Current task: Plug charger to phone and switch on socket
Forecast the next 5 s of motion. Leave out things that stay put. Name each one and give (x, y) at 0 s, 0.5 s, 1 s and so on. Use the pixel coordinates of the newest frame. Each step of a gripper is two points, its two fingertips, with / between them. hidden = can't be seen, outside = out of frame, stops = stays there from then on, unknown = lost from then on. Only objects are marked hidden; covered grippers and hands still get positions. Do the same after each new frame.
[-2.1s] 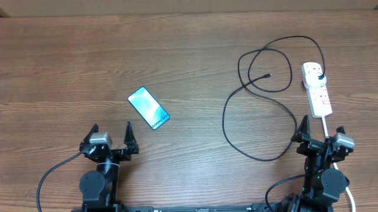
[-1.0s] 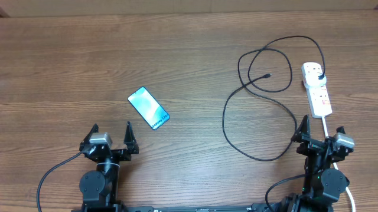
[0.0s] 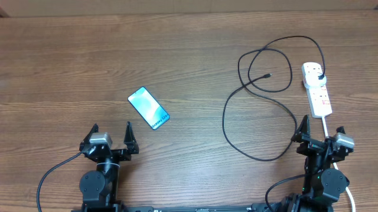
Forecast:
robot's left gripper: (97, 126)/(128, 123) (97, 125)/(128, 123) (107, 121)/(138, 124) (99, 107)/(132, 108) (108, 86)/(140, 81) (134, 88)/(160, 80) (128, 102)/(151, 85) (132, 113)/(154, 95) (137, 116)/(158, 100) (137, 114)/(158, 98) (137, 117)/(158, 102)

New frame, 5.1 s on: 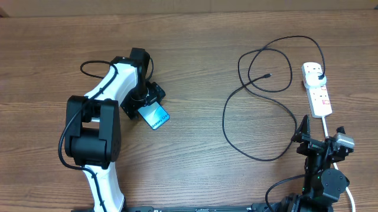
smartphone with blue screen: (149, 108) (148, 109) (147, 110) (147, 111) (150, 112) (153, 113) (156, 114) (151, 114) (145, 114) (161, 116) (176, 119)
robot's left gripper: (137, 117)/(158, 101) (137, 117)/(156, 103) (139, 116)/(155, 104) (138, 115)/(156, 105) (139, 116)/(158, 108) (151, 119)/(169, 111) (147, 116)/(165, 109) (138, 115)/(156, 109) (135, 116)/(154, 110) (145, 119)/(164, 112) (168, 123)/(184, 113)

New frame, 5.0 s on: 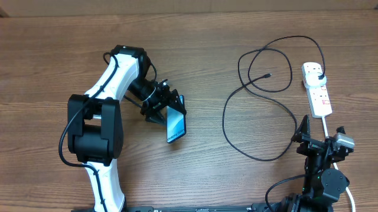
smartphone with blue screen: (176, 119) (187, 116) (191, 114) (193, 112) (194, 111) (194, 110) stops
robot's left gripper: (168, 123)/(184, 113) (183, 120)/(195, 106) (188, 118)/(198, 101) (189, 117)/(198, 99) (189, 117)/(198, 99) (189, 117)/(198, 99) (191, 114)/(199, 96) stops
robot's right gripper: (307, 117)/(340, 127) (307, 117)/(340, 127) (307, 117)/(340, 127) (307, 117)/(340, 127) (307, 117)/(340, 127) (307, 117)/(340, 127) (301, 116)/(331, 124) (290, 116)/(313, 114) (280, 124)/(297, 113) (269, 100)/(277, 89) (214, 124)/(231, 117)

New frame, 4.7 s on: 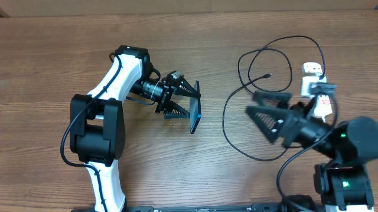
smartphone with blue screen: (196, 107) (196, 107) (196, 107) (196, 107) (196, 107) (196, 107) (196, 107) (196, 107) (205, 104) (220, 100) (235, 95)
robot's left gripper: (191, 113)/(199, 95) (192, 112)/(199, 95) (192, 112)/(199, 95) (192, 112)/(199, 95) (192, 112)/(199, 95) (192, 112)/(199, 95) (192, 112)/(199, 95) (192, 112)/(199, 95) (192, 112)/(199, 94) (181, 106)/(187, 82) (158, 94)/(158, 69)
robot's right gripper: (248, 108)/(255, 93) (202, 131)/(223, 121) (201, 120)/(221, 115) (182, 123)/(215, 119) (182, 118)/(215, 119) (181, 116)/(207, 117) (189, 116)/(200, 116) (193, 116)/(197, 116) (195, 116)/(197, 116) (197, 114)/(199, 114) (241, 107)/(241, 107)

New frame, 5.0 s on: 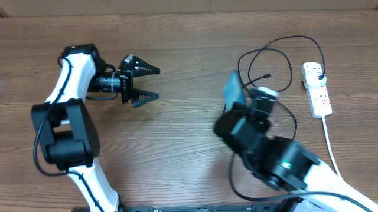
smartphone with blue screen: (235, 95) (235, 97) (247, 102) (251, 96) (202, 98) (186, 103) (175, 105) (167, 113) (166, 111) (164, 110) (164, 116)
robot's left gripper: (158, 94)/(158, 69) (131, 107)/(147, 97) (120, 130)/(142, 120) (154, 120)/(155, 99) (172, 120)/(170, 95) (170, 115)/(167, 93) (169, 112)/(167, 94) (168, 111)/(167, 96) (168, 109)/(167, 100) (168, 106)/(167, 104) (167, 108)/(167, 107)
robot's right gripper: (241, 107)/(241, 107) (250, 107)/(251, 107) (240, 110)/(240, 110) (258, 104)/(258, 104) (207, 104)/(207, 104) (194, 108)/(194, 108) (183, 111)/(183, 111) (174, 117)/(174, 117) (173, 116)/(173, 116) (174, 115)/(174, 117) (179, 113)/(183, 122)

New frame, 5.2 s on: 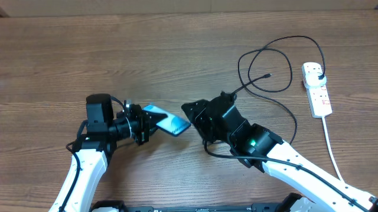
smartphone with blue screen: (165, 120) (166, 128) (165, 130) (165, 132) (165, 132) (165, 132) (165, 131) (158, 124) (151, 116) (147, 112) (147, 111)
black charger cable: (269, 94) (269, 94) (269, 94) (269, 94) (269, 94) (269, 94) (269, 96) (268, 100) (267, 104) (267, 107) (266, 111)
robot's left gripper: (166, 118)/(166, 117) (166, 130)/(166, 130) (165, 130)/(165, 130) (165, 130)/(165, 129) (164, 130)/(164, 129) (164, 130)/(164, 129) (167, 131)/(167, 130) (164, 110)/(164, 110) (151, 108)/(151, 108) stops
robot's right gripper: (186, 106)/(195, 118) (226, 100)/(245, 110) (263, 76)/(278, 88) (258, 74)/(267, 81) (256, 76)/(262, 82) (258, 81)/(258, 81) (253, 71)/(253, 71) (229, 84)/(229, 84) (219, 112)/(219, 112) (215, 117)/(215, 117) (212, 133)/(212, 133)

